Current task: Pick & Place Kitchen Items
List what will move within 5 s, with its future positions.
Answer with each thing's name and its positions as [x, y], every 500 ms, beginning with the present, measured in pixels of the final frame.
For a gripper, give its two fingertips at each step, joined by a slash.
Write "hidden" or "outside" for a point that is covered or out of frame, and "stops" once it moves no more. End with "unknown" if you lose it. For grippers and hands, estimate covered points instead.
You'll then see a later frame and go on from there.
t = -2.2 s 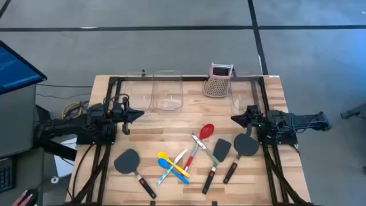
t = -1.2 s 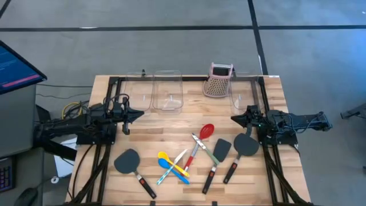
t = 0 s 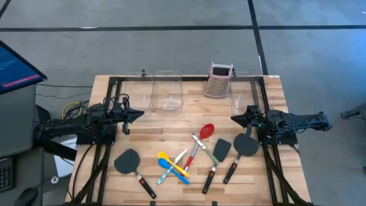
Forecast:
robot's left gripper: [145, 113]/[145, 113] [145, 113]/[145, 113] [144, 112]/[144, 112] [144, 112]/[144, 112] [144, 112]/[144, 112] [143, 110]/[143, 110] [147, 105]/[147, 105] [155, 103]/[155, 103] stops
robot's right gripper: [231, 117]/[231, 117] [231, 117]/[231, 117] [231, 117]/[231, 117] [231, 117]/[231, 117] [231, 117]/[231, 117] [232, 116]/[232, 116] [236, 112]/[236, 112] [236, 110]/[236, 110] [230, 107]/[230, 107] [221, 112]/[221, 112] [216, 121]/[216, 121]

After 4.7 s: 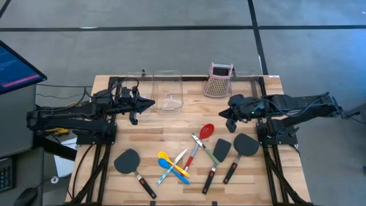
robot's right gripper: [219, 114]/[219, 114] [217, 122]/[217, 122] [211, 127]/[211, 127] [212, 136]/[212, 136] [211, 142]/[211, 142] [210, 147]/[211, 146] [206, 152]/[210, 146] [205, 153]/[208, 149] [203, 152]/[206, 148] [205, 151]/[206, 149] [201, 151]/[202, 150]

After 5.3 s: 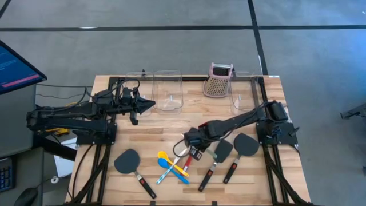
green-handled knife: [200, 145] [196, 126] [207, 105] [217, 95] [218, 94] [221, 91] [233, 82] [243, 77] [254, 71] [255, 75] [252, 80]
robot's right gripper: [199, 147]/[200, 145] [196, 128]/[197, 126] [208, 107]/[209, 106] [217, 100]/[218, 99] [217, 99]/[218, 98] [217, 98]/[218, 97] [235, 84]/[236, 83] [250, 73]/[252, 72] [256, 69]/[258, 69] [252, 77]/[253, 77] [250, 83]/[251, 82]

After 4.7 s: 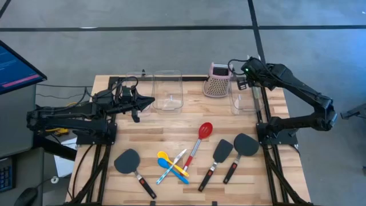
green-handled knife: [253, 78] [252, 81] [249, 85] [245, 89] [241, 93] [236, 98] [234, 100] stops
robot's left gripper: [155, 99]/[155, 99] [155, 99]/[155, 99] [155, 99]/[155, 99] [155, 99]/[155, 99] [155, 99]/[155, 99] [155, 99]/[155, 99] [155, 99]/[155, 99] [155, 99]/[155, 99] [156, 101]/[156, 101] [156, 106]/[156, 106] [154, 125]/[154, 125]
robot's right gripper: [251, 80]/[252, 79] [249, 85]/[251, 84] [246, 89]/[248, 88] [245, 92]/[246, 91] [242, 97]/[244, 96] [239, 90]/[242, 89] [245, 78]/[248, 77] [246, 80]/[249, 78] [237, 85]/[237, 85] [218, 95]/[218, 95] [205, 101]/[205, 101]

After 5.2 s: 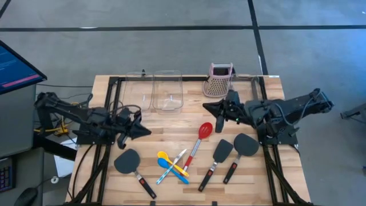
robot's left gripper: [151, 133]/[151, 133] [157, 144]/[157, 144] [171, 148]/[171, 148] [172, 151]/[172, 151] [169, 172]/[169, 172] [178, 179]/[178, 179] [178, 173]/[178, 173] [168, 172]/[168, 172] [167, 170]/[168, 171] [165, 171]/[169, 174] [164, 172]/[168, 176]
robot's right gripper: [203, 105]/[203, 105] [189, 121]/[189, 120] [198, 121]/[198, 121] [210, 116]/[210, 116] [218, 116]/[218, 116] [221, 116]/[221, 116] [223, 113]/[223, 113] stops

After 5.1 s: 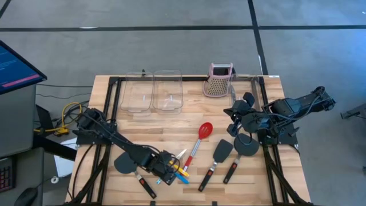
knife with blue patterned handle: [172, 167] [172, 167] [171, 166] [171, 166] [170, 167] [171, 165] [171, 139] [176, 122] [181, 108] [189, 103] [198, 104]
robot's left gripper: [163, 172]/[168, 176] [166, 171]/[170, 174] [166, 169]/[170, 172] [168, 169]/[170, 170] [168, 172]/[168, 173] [169, 170]/[169, 171] [173, 144]/[173, 144] [181, 113]/[181, 113] [183, 109]/[183, 109] [192, 107]/[192, 107] [200, 107]/[200, 108]
robot's right gripper: [224, 110]/[224, 110] [224, 110]/[224, 110] [224, 110]/[224, 110] [224, 110]/[224, 110] [224, 110]/[224, 110] [224, 111]/[224, 111] [225, 111]/[225, 111] [213, 110]/[213, 110] [192, 107]/[193, 103] [188, 106]/[191, 99] [194, 100]/[196, 95]

